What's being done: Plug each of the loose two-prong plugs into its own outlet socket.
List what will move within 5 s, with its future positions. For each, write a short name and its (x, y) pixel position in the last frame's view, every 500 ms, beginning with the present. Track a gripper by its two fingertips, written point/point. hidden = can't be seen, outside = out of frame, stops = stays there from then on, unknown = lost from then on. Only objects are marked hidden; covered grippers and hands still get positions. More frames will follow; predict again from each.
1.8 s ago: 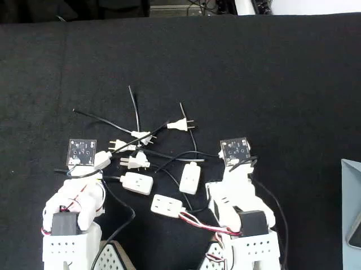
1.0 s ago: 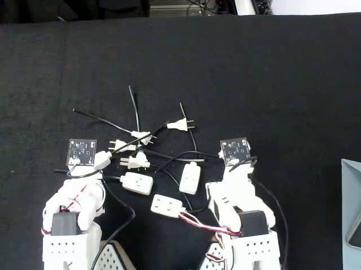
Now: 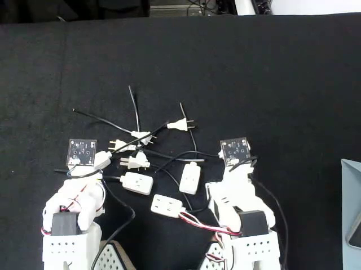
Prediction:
left gripper: (88, 168)/(92, 168) (88, 166)/(92, 167) (78, 167)/(82, 167) (68, 168)/(72, 167) stops
right gripper: (227, 168)/(232, 167) (227, 168)/(232, 167) (222, 165)/(227, 163) (216, 155)/(221, 153) (192, 138)/(200, 132) (171, 128)/(181, 118) (172, 133)/(183, 121) (172, 134)/(183, 124) (173, 135)/(182, 127) (174, 136)/(182, 129) (174, 130)/(182, 124)

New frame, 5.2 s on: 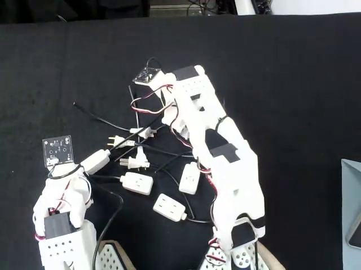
white two-prong plug: (143, 132) (142, 125) (145, 124) (145, 123) (144, 123) (142, 124) (142, 124) (142, 124) (142, 123) (141, 121) (139, 120)
white two-prong plug: (121, 142) (128, 130) stops
white outlet socket: (95, 161) (94, 161) (94, 161) (94, 161) (91, 161) (89, 161) (89, 161) (89, 161) (88, 160) (86, 159) (84, 156)
left gripper: (68, 168)/(72, 167) (69, 168)/(73, 167) (69, 168)/(74, 167) (69, 168)/(74, 167) (69, 168)/(74, 167) (69, 168)/(74, 167) (69, 168)/(74, 167) (69, 168)/(74, 167) (69, 168)/(74, 167) (67, 156)/(71, 155) (61, 126)/(65, 125)
right gripper: (174, 126)/(181, 119) (176, 102)/(183, 97) (179, 75)/(187, 70) (178, 71)/(186, 65) (176, 106)/(184, 100) (174, 142)/(182, 134) (174, 141)/(185, 133) (177, 142)/(188, 135) (180, 141)/(189, 136) (173, 135)/(181, 129) (159, 121)/(165, 115)

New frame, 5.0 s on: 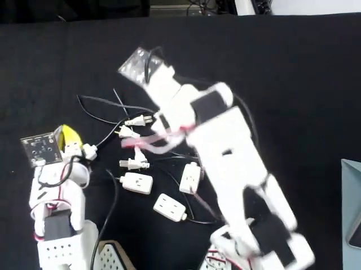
white two-prong plug: hidden hidden hidden (171, 137) (201, 143) (205, 144) (204, 139) (207, 137) stops
white two-prong plug: (140, 156) hidden hidden (140, 156) (140, 156) (140, 156) hidden hidden hidden hidden (138, 145)
white two-prong plug: (134, 164) (134, 164) (134, 164) (134, 164) (134, 164) (134, 164) hidden hidden hidden hidden (130, 151)
white outlet socket: (137, 183) (137, 183) (137, 183) (137, 183) (137, 183) (137, 183) (137, 183) (138, 182) (137, 179) (134, 177) (125, 171)
left gripper: (61, 126)/(65, 125) (108, 114)/(112, 115) (115, 124)/(130, 130) (115, 126)/(119, 128) (116, 145)/(121, 146) (121, 160)/(128, 163) (125, 177)/(136, 184) (130, 179)/(142, 194) (131, 173)/(143, 191) (128, 170)/(143, 185) (119, 161)/(133, 171)
right gripper: (159, 121)/(165, 115) (135, 146)/(140, 139) (137, 151)/(143, 143) (167, 140)/(174, 133) (197, 146)/(205, 140) (201, 146)/(209, 141) (200, 142)/(208, 137) (202, 140)/(211, 136) stops

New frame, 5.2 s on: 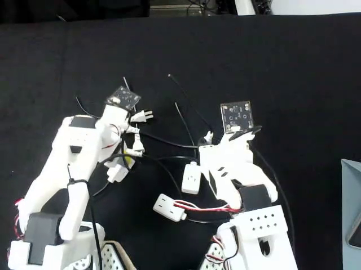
white two-prong plug: (209, 138) (209, 138) (209, 138) (209, 138) (209, 138) (203, 138) (176, 144) (143, 152) (133, 147) stops
white outlet socket: (121, 168) (116, 167) (112, 166) (111, 166) (125, 167) (129, 167) (128, 167) (128, 167) (128, 167) (128, 167) (128, 162)
left gripper: (114, 157)/(128, 165) (111, 157)/(125, 166) (107, 157)/(122, 166) (107, 157)/(123, 167) (118, 159)/(135, 171) (116, 158)/(133, 168) (91, 157)/(113, 161) (65, 161)/(93, 159) (60, 163)/(88, 159) stops
right gripper: (204, 141)/(213, 137) (204, 141)/(213, 137) (204, 141)/(213, 137) (204, 141)/(213, 137) (204, 141)/(213, 137) (198, 141)/(207, 137) (171, 148)/(180, 142) (140, 157)/(148, 150) (130, 152)/(137, 145) stops

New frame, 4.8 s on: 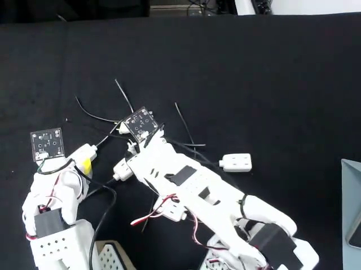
white two-prong plug: (132, 148) (135, 140) (138, 131) (151, 115) (204, 67) (206, 77) (206, 81) stops
white outlet socket: (127, 167) (129, 155) (130, 144) (141, 124) (188, 68) (194, 85) (195, 89) stops
right gripper: (129, 153)/(136, 145) (132, 145)/(139, 137) (135, 137)/(143, 129) (148, 120)/(156, 113) (199, 70)/(208, 66) (199, 81)/(213, 77) (167, 109)/(179, 100) (151, 117)/(161, 108) (140, 120)/(149, 111) (137, 122)/(145, 114) (145, 124)/(153, 116)

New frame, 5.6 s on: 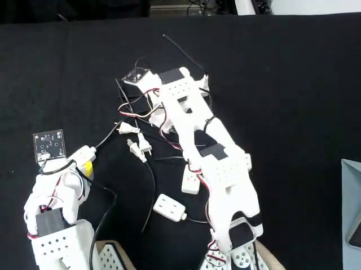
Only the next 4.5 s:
white two-prong plug: hidden hidden hidden hidden hidden hidden (128, 140) (131, 143) (131, 148) (129, 154)
left gripper: (61, 164)/(90, 161) (61, 164)/(90, 161) (61, 164)/(90, 161) (61, 164)/(90, 161) (63, 146)/(93, 143) (78, 133)/(108, 132) (91, 127)/(121, 128) (95, 126)/(124, 131) (89, 121)/(118, 123) (78, 114)/(109, 111)
right gripper: (156, 126)/(164, 118) (155, 129)/(165, 119) (153, 127)/(160, 120) (151, 125)/(158, 118) (138, 125)/(146, 118) (130, 135)/(137, 127) (125, 144)/(132, 137) (128, 147)/(135, 140) (128, 152)/(135, 144) (126, 158)/(133, 150)

